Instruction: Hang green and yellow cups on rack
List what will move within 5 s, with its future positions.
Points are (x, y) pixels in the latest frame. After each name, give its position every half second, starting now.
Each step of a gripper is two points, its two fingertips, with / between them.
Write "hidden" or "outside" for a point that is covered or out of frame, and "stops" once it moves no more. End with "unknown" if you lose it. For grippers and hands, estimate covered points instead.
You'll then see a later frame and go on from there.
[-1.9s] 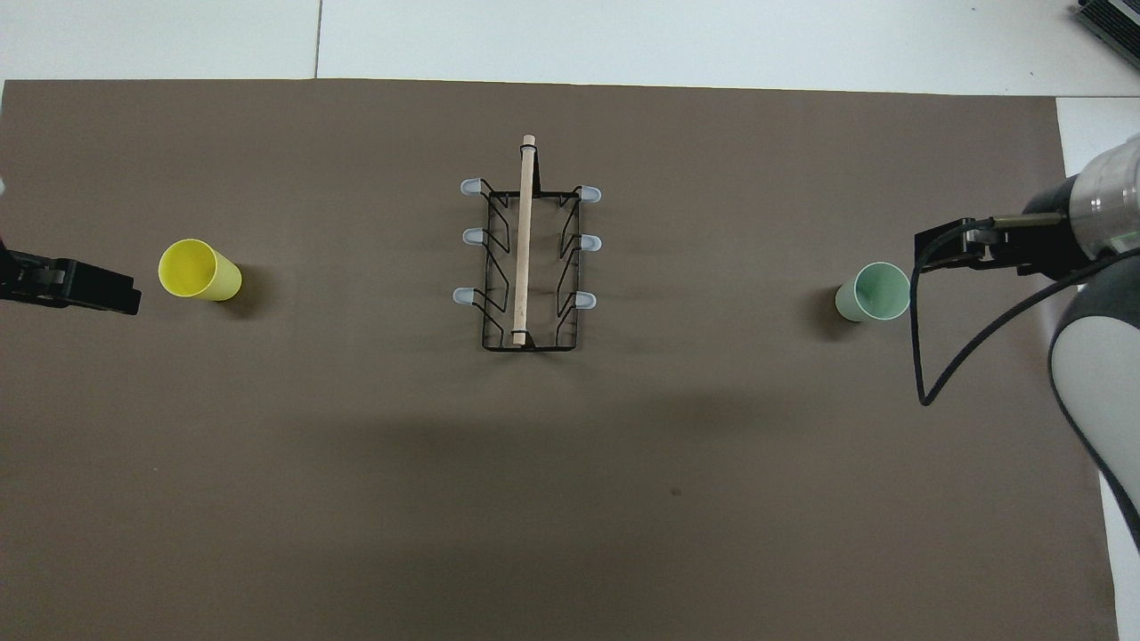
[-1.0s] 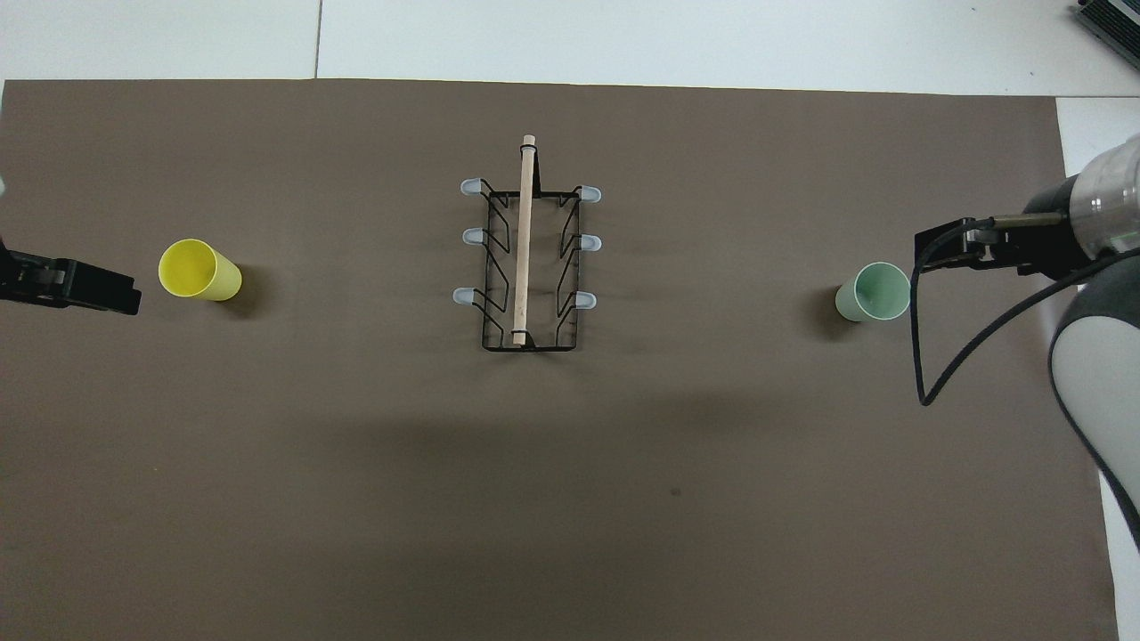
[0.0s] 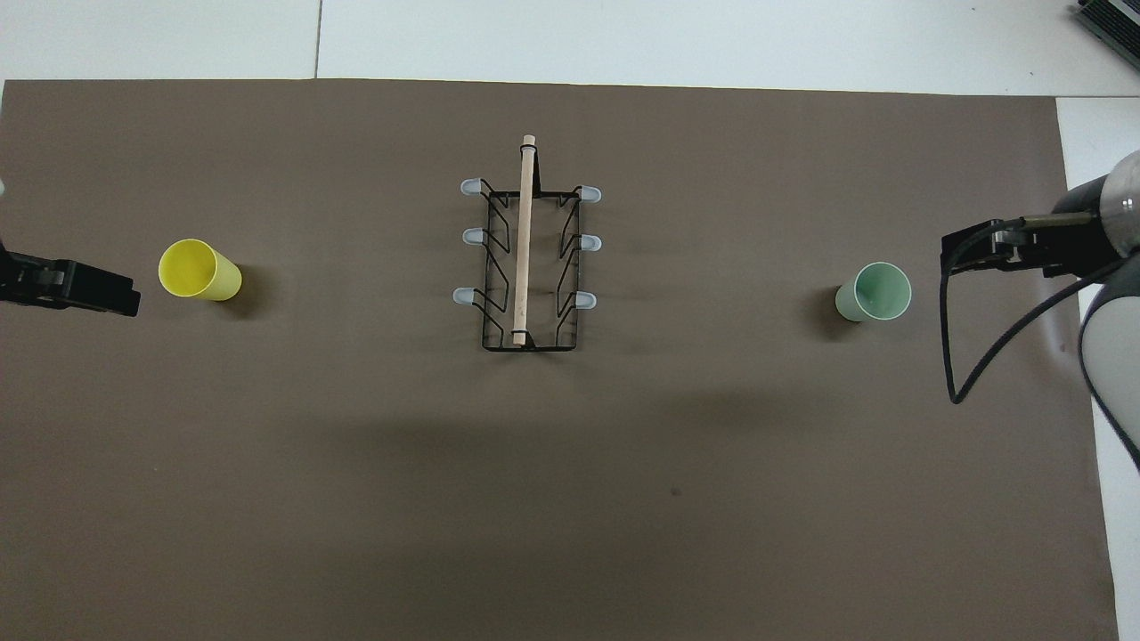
robot's left gripper: (126, 303)/(26, 294) (133, 298)/(34, 290) (165, 273)/(75, 272) (159, 220)/(88, 244) (143, 205)/(95, 253) (129, 192)/(112, 257) (122, 208)/(126, 272) (141, 230)/(148, 289) (160, 247)/(172, 300) (173, 247)/(186, 304) (195, 240)/(214, 295)
robot's right gripper: (1046, 266)/(951, 264) (1067, 262)/(968, 269) (1086, 243)/(999, 297) (1078, 253)/(1017, 328) (1067, 222)/(1063, 310) (961, 233)/(980, 308) (915, 223)/(933, 293) (837, 253)/(854, 316) (832, 276)/(846, 337) (835, 278)/(852, 337) (848, 266)/(870, 323)

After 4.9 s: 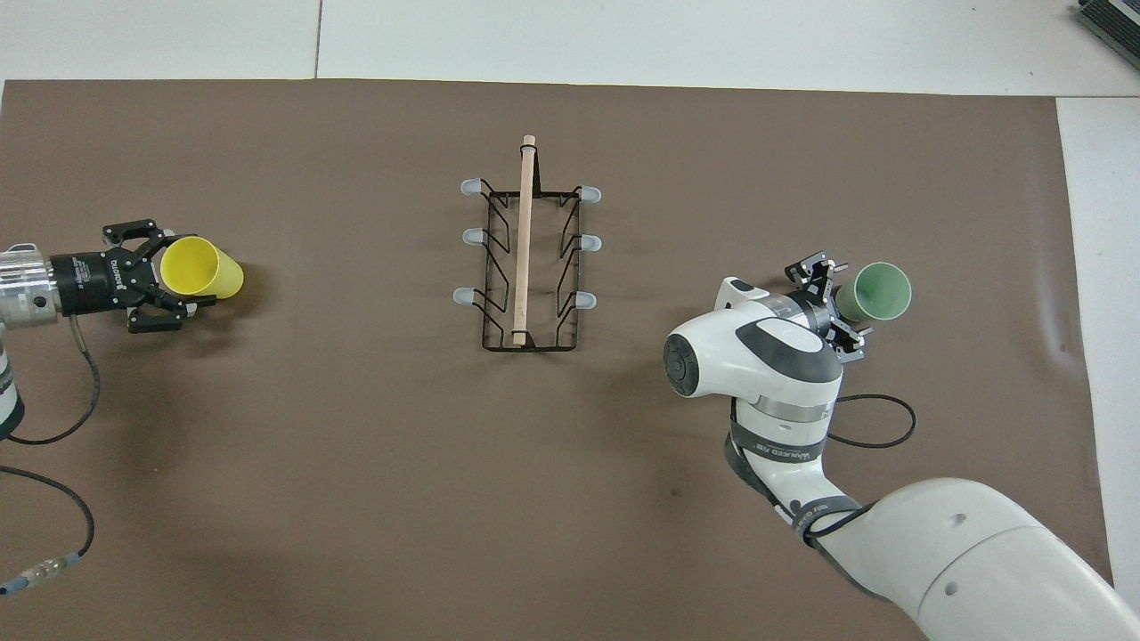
yellow cup: (201, 269) (198, 254) (188, 228) (227, 224) (280, 229) (341, 242) (388, 243) (397, 237) (420, 246) (439, 272) (472, 299)
green cup: (875, 292) (884, 290) (892, 284) (899, 282) (910, 281) hidden (776, 256) (715, 243) (651, 234) (610, 238) (598, 255)
robot's left gripper: (193, 240)/(211, 296) (212, 243)/(227, 282) (200, 209)/(216, 253) (238, 195)/(240, 248) (290, 189)/(271, 240) (344, 203)/(306, 243) (397, 203)/(349, 232) (401, 203)/(352, 231) (443, 227)/(394, 252) (459, 250)/(412, 276) (484, 261)/(417, 298)
robot's right gripper: (844, 268)/(866, 326) (870, 257)/(895, 313) (880, 265)/(897, 303) (880, 263)/(894, 303) (901, 256)/(903, 302) (840, 261)/(828, 306) (787, 227)/(762, 271) (696, 223)/(666, 263) (645, 211)/(614, 254) (601, 208)/(567, 254) (588, 220)/(554, 266)

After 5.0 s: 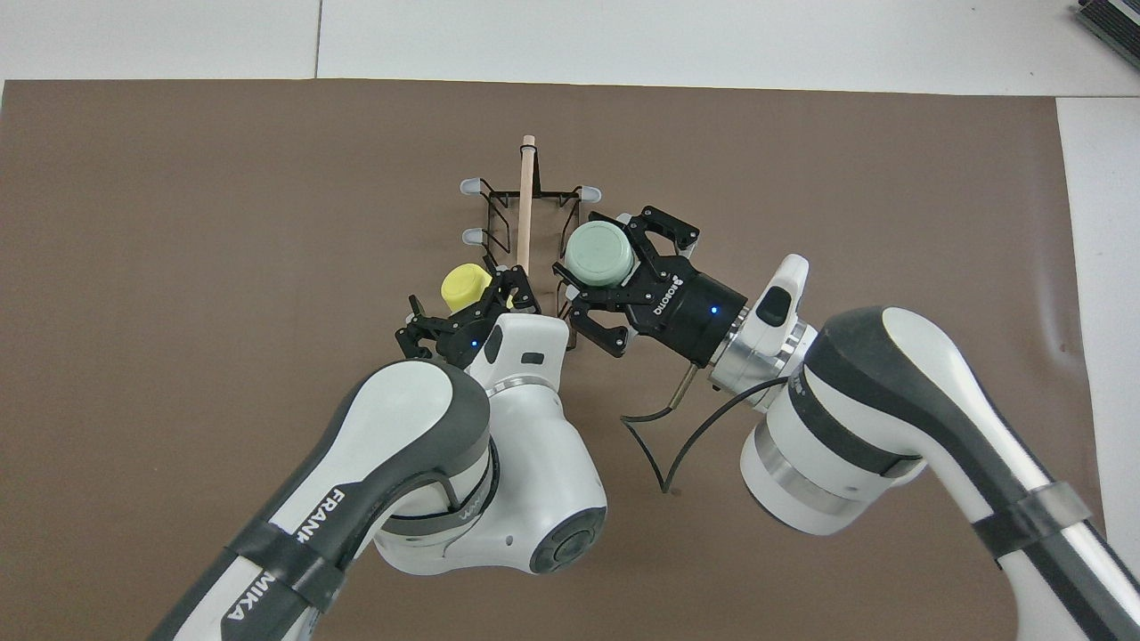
green cup: (598, 255) (581, 281) (574, 298) (575, 312) stops
robot's left gripper: (484, 261)/(417, 298) (438, 227)/(362, 262) (333, 209)/(243, 231) (242, 199)/(145, 202) (116, 200)/(16, 198) (80, 215)/outside (85, 245)/outside (113, 270)/(16, 266) (127, 295)/(31, 290) (131, 286)/(33, 279) (156, 286)/(59, 276)
robot's right gripper: (588, 220)/(554, 266) (573, 246)/(540, 289) (563, 265)/(533, 308) (560, 275)/(533, 316) (570, 283)/(546, 321) (583, 268)/(545, 324) (577, 247)/(528, 307) (614, 212)/(559, 281) (675, 174)/(627, 252) (782, 175)/(759, 261) (872, 211)/(863, 296)

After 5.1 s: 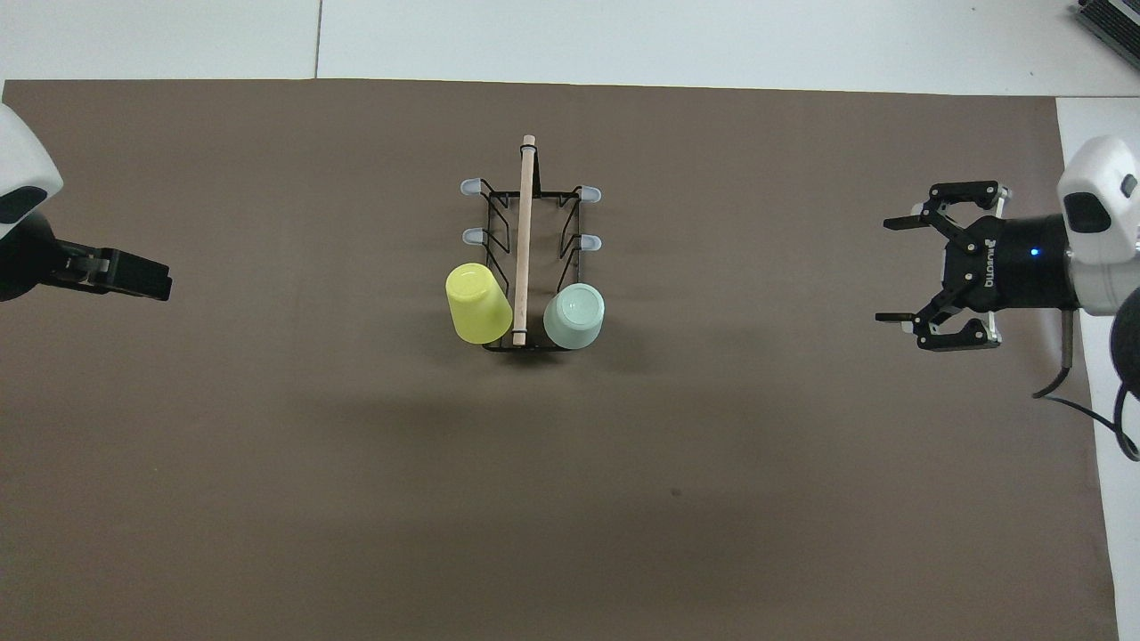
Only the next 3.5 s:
robot's right gripper: (887, 228)/(879, 313) (928, 272)/(900, 339) (992, 326)/(934, 360) (1001, 342)/(924, 367) (1011, 300)/(930, 318) (1025, 300)/(934, 304) stops

